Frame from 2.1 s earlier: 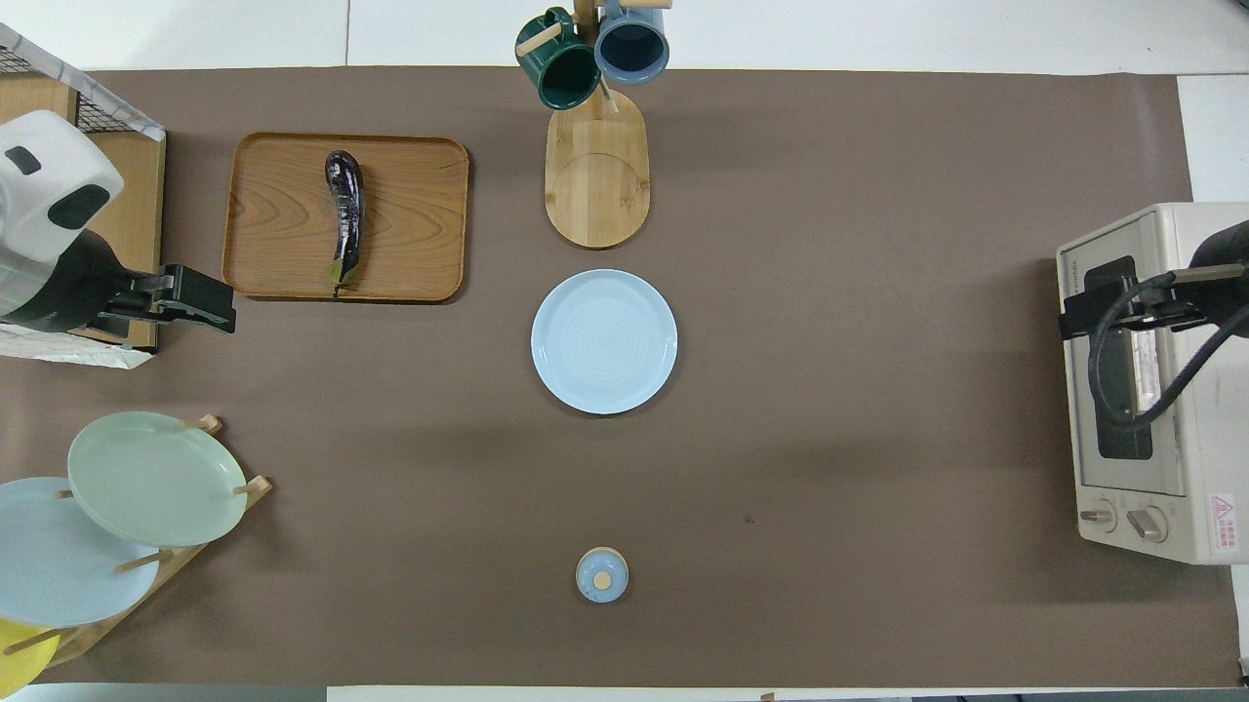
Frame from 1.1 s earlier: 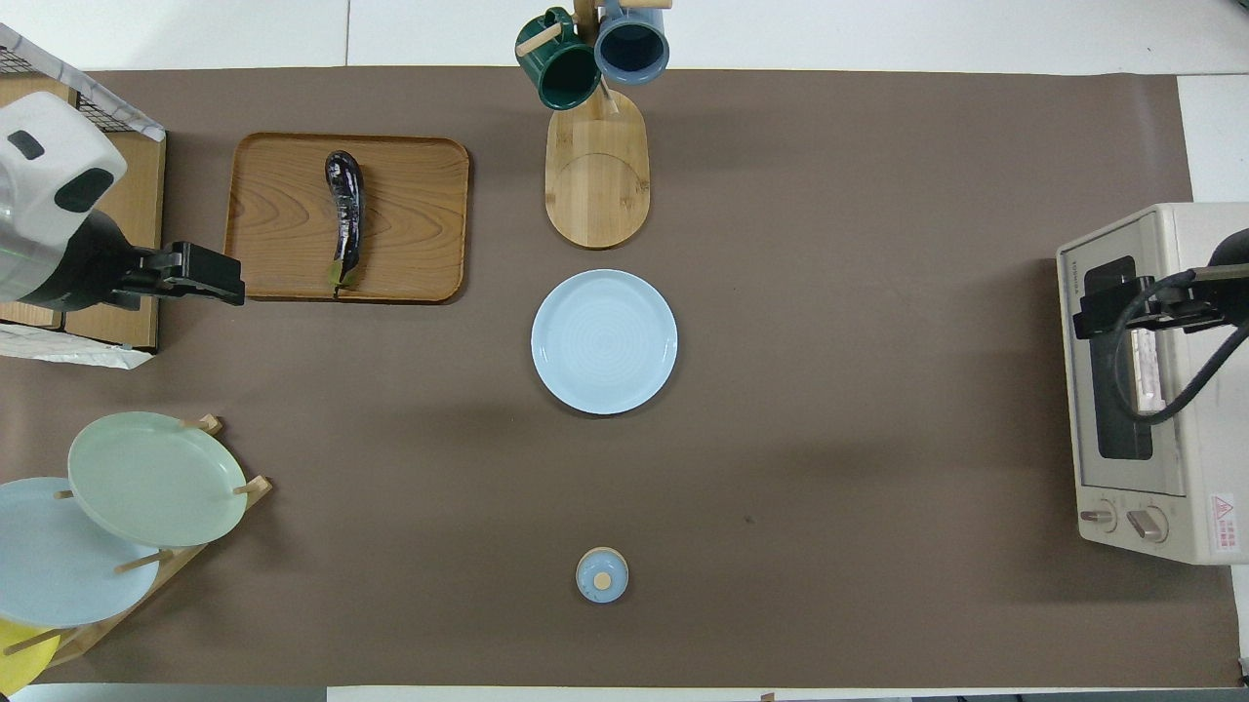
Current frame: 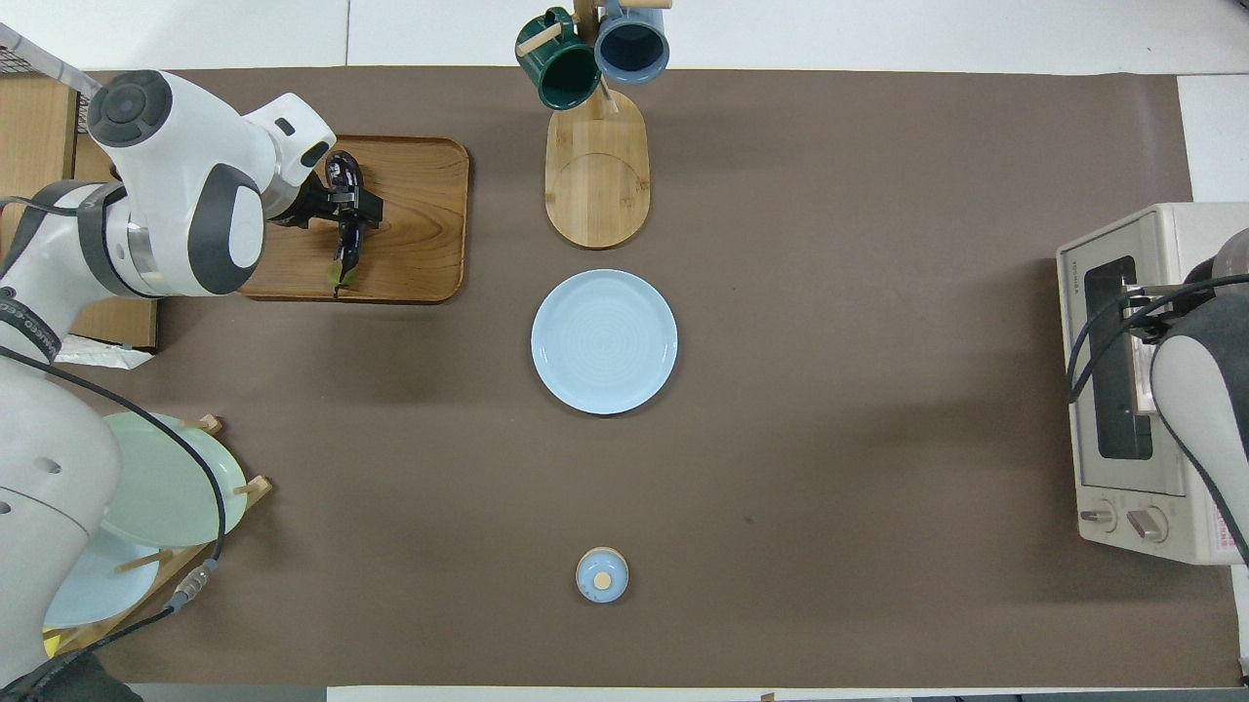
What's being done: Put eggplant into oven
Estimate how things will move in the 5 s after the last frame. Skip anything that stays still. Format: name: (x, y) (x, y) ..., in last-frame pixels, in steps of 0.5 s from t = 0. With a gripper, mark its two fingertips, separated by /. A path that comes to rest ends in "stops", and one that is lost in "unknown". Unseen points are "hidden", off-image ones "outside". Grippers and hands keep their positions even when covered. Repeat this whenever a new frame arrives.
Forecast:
purple eggplant: (345, 220) (345, 220) (357, 211) (464, 262) (577, 333) (611, 359) stops
oven door with glass window: (1120, 355) (1119, 355) (1068, 357) (1027, 362) (1015, 366) stops
robot's left gripper: (370, 218)/(305, 219) (372, 228)/(315, 228) (360, 215)/(339, 216) (495, 259)/(471, 262) (621, 365)/(598, 365) (623, 367)/(602, 367) (616, 344)/(562, 346) (464, 265)/(385, 273) (295, 266)/(211, 268) (268, 307)/(179, 306) (236, 317)/(137, 313)
robot's right gripper: (1152, 332)/(1151, 332) (1132, 337)/(1131, 337) (1022, 342)/(1021, 342) (947, 351)/(947, 351) (932, 354)/(931, 354) (872, 326)/(854, 327) (865, 312)/(791, 317) (755, 318)/(677, 317) (565, 337)/(494, 338) (552, 337)/(513, 340) (537, 348)/(514, 351)

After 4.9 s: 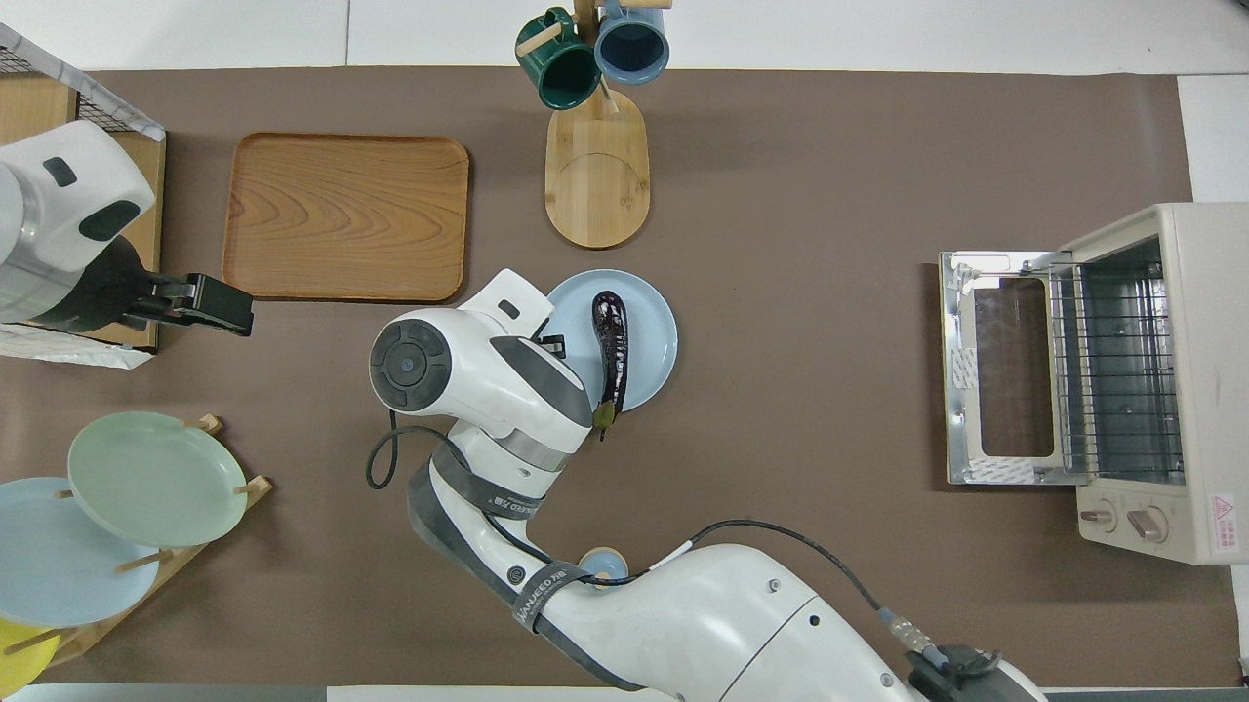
purple eggplant: (611, 359) (596, 361) (632, 349) (765, 308) hidden hidden hidden hidden hidden (1112, 367) (1112, 367)
light blue plate: (605, 341) (596, 343) (630, 332) (734, 294) hidden hidden (1111, 352) (1106, 355) hidden (1106, 357) (1106, 357)
robot's left gripper: (240, 320)/(142, 316) (234, 316)/(135, 312) (228, 315)/(129, 312) (210, 313)/(111, 312) (204, 313)/(105, 312) (202, 313)/(103, 312) stops
robot's right gripper: (541, 345)/(511, 348) (532, 352)/(525, 353) (566, 331)/(565, 331) (719, 309)/(718, 309) (938, 337)/(936, 338) (1028, 366)/(1026, 366) (1044, 373)/(1039, 374) (1052, 364)/(1029, 369) (927, 340)/(926, 340) (911, 358)/(910, 359) (925, 367)/(925, 367)

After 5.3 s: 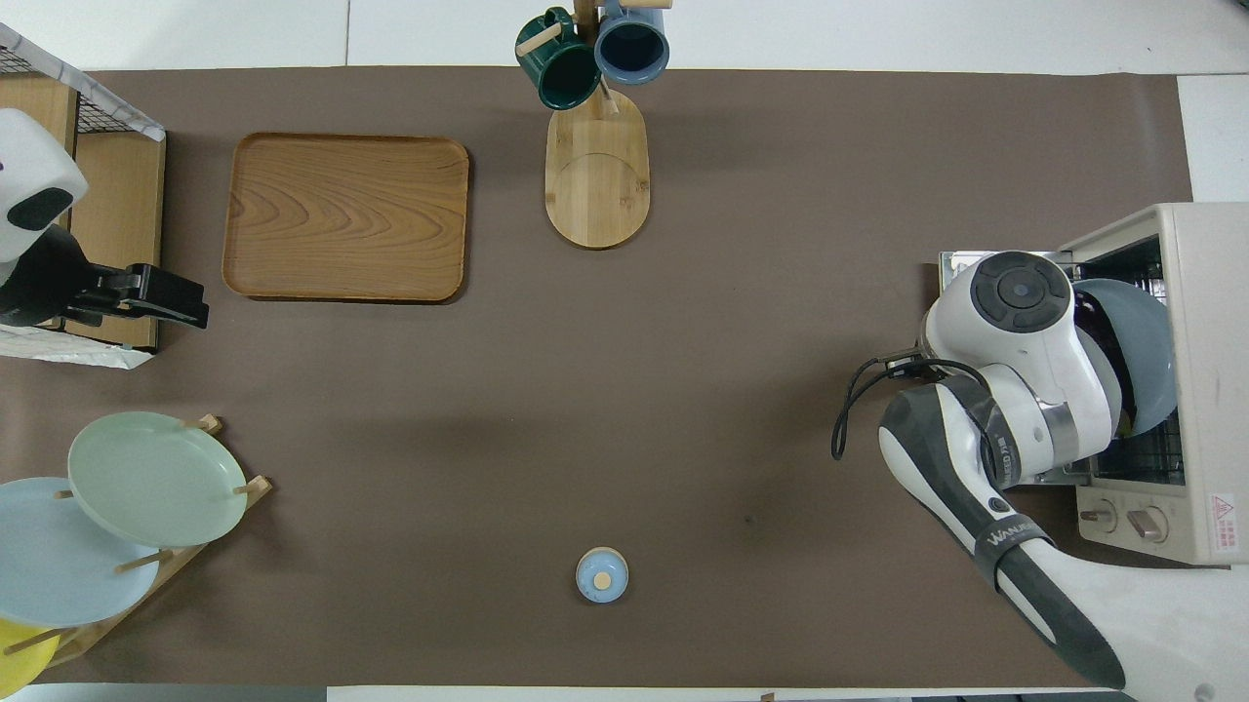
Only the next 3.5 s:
light blue plate: (1106, 357) (1106, 357) hidden (1161, 357) stops
oven door with glass window: (1013, 367) (1039, 362) (1119, 355) stops
robot's right gripper: (934, 365)/(934, 365) (991, 338)/(990, 338) (1142, 325)/(1141, 326) (1170, 287)/(1111, 302) (1210, 293)/(1107, 319) (1179, 312)/(1076, 329) stops

